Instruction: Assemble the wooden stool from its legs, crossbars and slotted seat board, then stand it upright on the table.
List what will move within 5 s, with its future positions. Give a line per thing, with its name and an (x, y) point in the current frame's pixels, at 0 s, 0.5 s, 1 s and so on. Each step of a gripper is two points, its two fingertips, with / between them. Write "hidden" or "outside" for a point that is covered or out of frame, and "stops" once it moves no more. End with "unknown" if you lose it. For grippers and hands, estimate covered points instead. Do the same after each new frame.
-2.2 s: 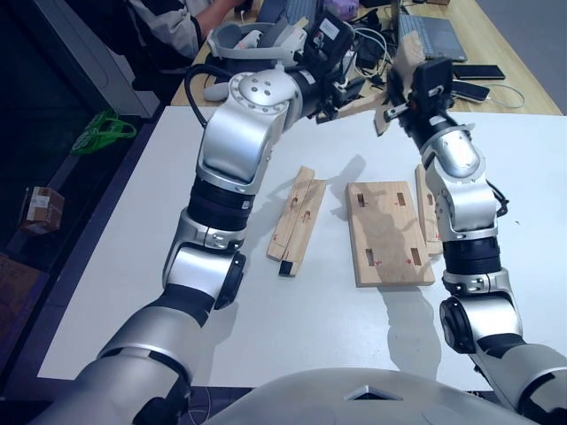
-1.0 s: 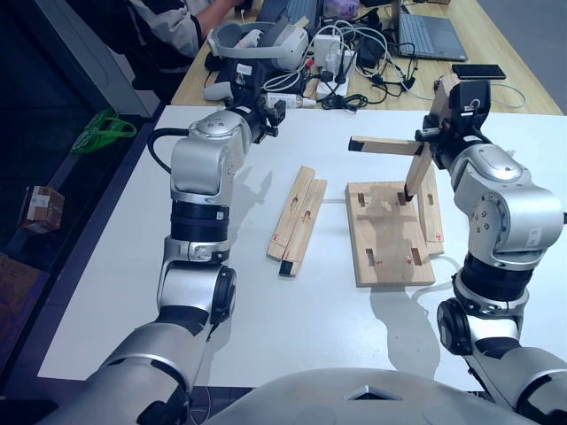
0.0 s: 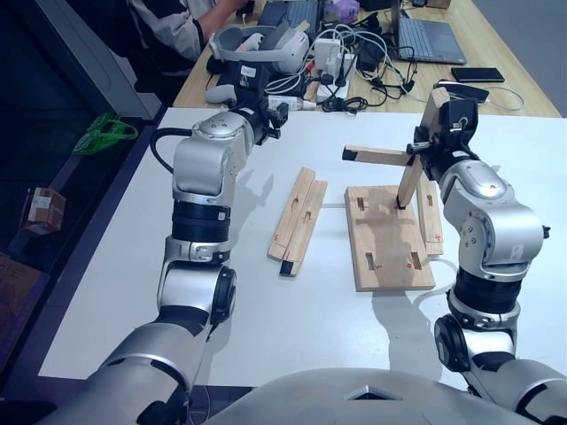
slotted wooden seat board: (388, 236) (391, 235) (393, 236) (395, 240) (396, 242) (398, 241) (395, 241) (393, 240) (393, 240) (393, 243) (393, 249)
short black-ended wooden crossbar: (379, 157) (383, 147) (385, 145) (385, 150) (385, 153) (384, 153) (378, 152) (374, 151) (375, 151) (374, 153) (373, 158)
left gripper: (255, 98)/(285, 103) (258, 100)/(288, 104) (260, 100)/(289, 104) (261, 100)/(290, 104) (263, 100)/(291, 104) (267, 100)/(295, 104) (268, 100)/(296, 104) (268, 99)/(296, 104) (261, 117)/(291, 120) (256, 133)/(286, 133) (257, 126)/(289, 126)
right gripper: (417, 127)/(438, 127) (420, 117)/(441, 117) (421, 118)/(442, 118) (421, 127)/(441, 127) (419, 133)/(440, 133) (417, 131)/(438, 132) (407, 122)/(436, 120) (400, 116)/(435, 111) outside outside (403, 60)/(413, 55)

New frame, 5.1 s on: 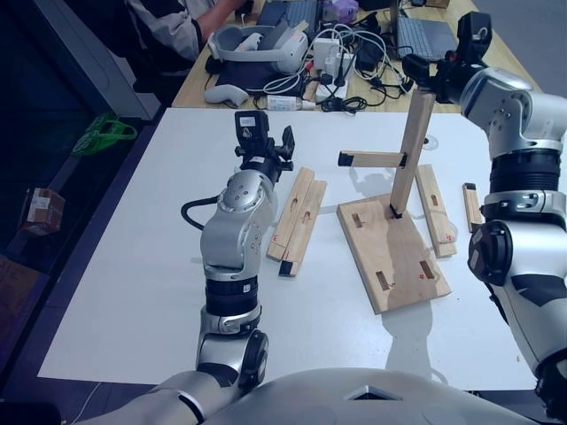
slotted wooden seat board: (392, 251) (393, 254) (393, 266) (393, 284) (396, 296) (398, 297) (389, 286) (359, 232) (342, 228) (335, 235) (336, 234)
wooden leg with black tip: (410, 154) (412, 156) (414, 167) (413, 184) (408, 193) (405, 195) (390, 186) (352, 143) (349, 139) (354, 144) (354, 143)
short black-ended wooden crossbar: (373, 159) (375, 162) (376, 174) (375, 194) (372, 210) (371, 214) (358, 204) (327, 156) (319, 145) stops
wooden leg with black tip: (303, 228) (303, 228) (303, 228) (303, 228) (303, 228) (303, 228) (302, 228) (282, 219) (275, 213) (267, 194) (252, 155)
wooden leg marked 3: (291, 212) (291, 212) (291, 212) (291, 212) (291, 212) (291, 212) (289, 214) (274, 205) (265, 200) (260, 198) (257, 197)
left gripper: (258, 125)/(290, 125) (258, 122)/(290, 123) (258, 118)/(290, 119) (258, 116)/(290, 116) (258, 113)/(290, 113) (239, 109)/(271, 108) (236, 102)/(269, 100) (234, 106)/(265, 107) (250, 173)/(273, 186) (257, 208)/(274, 225) (242, 171)/(260, 182)
right gripper: (403, 60)/(413, 55) (381, 54)/(392, 48) outside (371, 82)/(382, 77) outside (442, 288)/(415, 241) (416, 316)/(409, 280) (370, 254)/(384, 232) (339, 251)/(359, 233) (326, 247)/(349, 230) (333, 212)/(358, 196)

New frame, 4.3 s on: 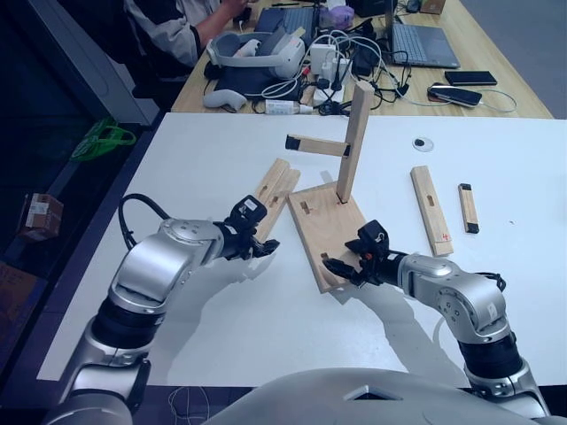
wooden leg with black tip: (274, 210) (258, 171) (242, 132) (238, 82) (250, 17) (266, 6) (282, 8) (288, 10) (299, 11) (332, 25) (316, 55)
left gripper: (262, 222)/(279, 243) (248, 185)/(265, 199) (234, 149)/(252, 155) (226, 95)/(244, 97) (228, 16)/(244, 16) (238, 0)/(253, 0) (250, 0)/(264, 0) (260, 0)/(273, 0) (267, 0)/(279, 0) (282, 42)/(307, 80) outside
right gripper: (322, 261)/(345, 244) (330, 226)/(354, 210) (338, 190)/(364, 175) (343, 169)/(370, 154) outside outside outside outside outside outside (300, 10)/(333, 11)

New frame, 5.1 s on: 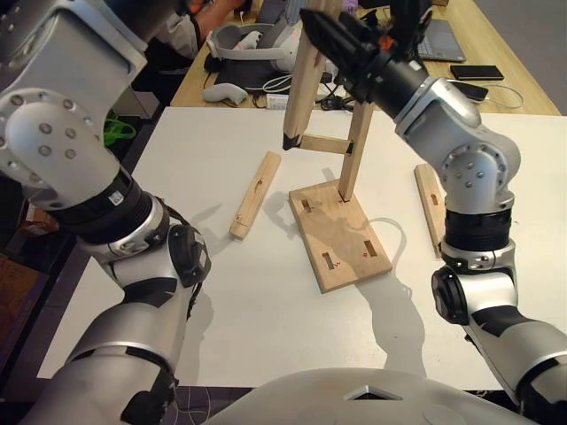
slotted wooden seat board: (338, 234) (338, 234) (338, 233) (338, 233) (338, 233) (338, 233) (338, 233) (335, 227) (331, 219) (327, 211) (325, 212)
wooden leg with black tip: (356, 141) (356, 141) (356, 141) (356, 141) (356, 141) (357, 141) (357, 141) (358, 137) (359, 132) stops
short black-ended wooden crossbar: (319, 143) (319, 143) (319, 143) (319, 143) (319, 143) (320, 143) (320, 143) (321, 137) (322, 130) (323, 122) (326, 123)
wooden leg with black tip: (310, 62) (285, 65) (280, 61) (270, 49) (231, 33) (180, 77) (214, 130) (238, 140) (254, 141) (270, 142) (277, 139)
left gripper: outside (288, 0)/(310, 4) (286, 5)/(308, 10) (257, 3)/(277, 5) (209, 0)/(228, 0) (153, 40)/(173, 38) (194, 97)/(212, 93) (218, 110)/(236, 106) (233, 111)/(250, 107) (247, 113)/(264, 109) (257, 110)/(274, 107)
right gripper: (300, 10)/(333, 11) (269, 53)/(299, 32) (261, 68)/(291, 35) (267, 64)/(295, 25) (262, 96)/(292, 40) (348, 242)/(354, 196) (366, 277)/(366, 239) (356, 270)/(358, 233) (345, 260)/(350, 224) (334, 251)/(342, 214) (343, 234)/(355, 200)

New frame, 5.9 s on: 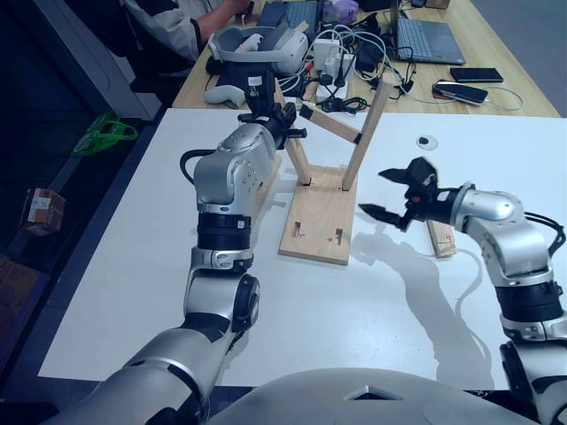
slotted wooden seat board: (321, 213) (320, 222) (319, 230) (320, 236) (319, 236) (318, 237) (318, 237) (324, 237) (327, 242) (325, 243) (322, 248)
wooden leg with black tip: (366, 137) (374, 148) (382, 158) (385, 166) (380, 168) (386, 171) (387, 171) (390, 170) (390, 175) (385, 176) (381, 179)
short black-ended wooden crossbar: (330, 125) (338, 133) (346, 142) (351, 151) (344, 155) (352, 154) (353, 154) (352, 155) (353, 160) (348, 161) (341, 167)
wooden leg with black tip: (290, 135) (298, 141) (307, 147) (314, 145) (314, 145) (314, 145) (314, 145) (310, 151) (314, 152) (312, 154) (303, 157)
left gripper: (276, 103)/(292, 103) (289, 110)/(306, 111) (302, 117)/(319, 120) (314, 121)/(331, 127) (312, 120)/(330, 126) (312, 120)/(330, 126) (312, 120)/(330, 126) (303, 120)/(321, 122) (307, 120)/(324, 124) (304, 121)/(322, 124) (290, 128)/(311, 132)
right gripper: (358, 205)/(377, 174) (376, 180)/(397, 156) (394, 155)/(416, 138) (396, 162)/(416, 143) (386, 167)/(405, 149) (388, 181)/(405, 158) (369, 153)/(385, 135) (369, 150)/(378, 138) (369, 159)/(377, 146) (362, 163)/(370, 149) (358, 167)/(364, 151)

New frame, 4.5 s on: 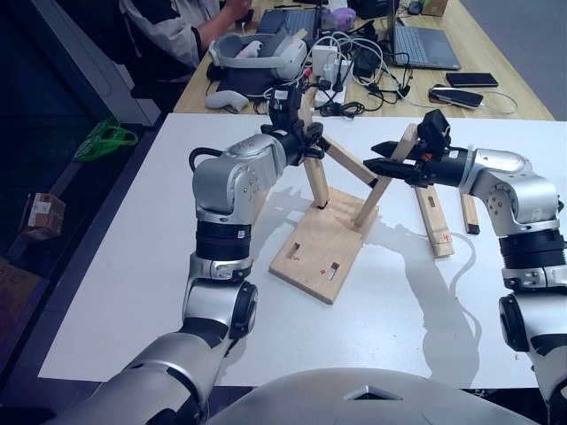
slotted wooden seat board: (325, 243) (322, 248) (322, 244) (322, 240) (322, 239) (319, 238) (316, 239) (316, 232) (327, 230) (344, 236) (344, 236)
wooden leg with black tip: (385, 176) (381, 179) (382, 175) (383, 172) (381, 171) (378, 170) (375, 170) (379, 169) (397, 168) (417, 171) (418, 172)
short black-ended wooden crossbar: (348, 161) (341, 167) (344, 162) (350, 153) (356, 143) (336, 171) (305, 228) (303, 230) (315, 227) (333, 235) (333, 235)
wooden leg with black tip: (312, 154) (303, 157) (309, 150) (314, 145) (318, 144) (319, 142) (313, 142) (318, 136) (333, 134) (346, 140) (346, 140)
left gripper: (304, 121)/(322, 124) (290, 128)/(311, 132) (286, 122)/(313, 128) (291, 106)/(324, 114) (308, 83)/(344, 91) (314, 89)/(350, 96) (309, 110)/(344, 119) (298, 96)/(332, 104) (284, 76)/(321, 79) (267, 39)/(309, 38) (252, 0)/(293, 0)
right gripper: (362, 163)/(370, 149) (358, 167)/(364, 151) (360, 162)/(368, 146) (361, 158)/(369, 143) (358, 157)/(367, 141) (354, 156)/(363, 140) (351, 156)/(359, 141) (357, 150)/(367, 137) (376, 147)/(387, 134) (400, 143)/(415, 125) (408, 131)/(430, 108)

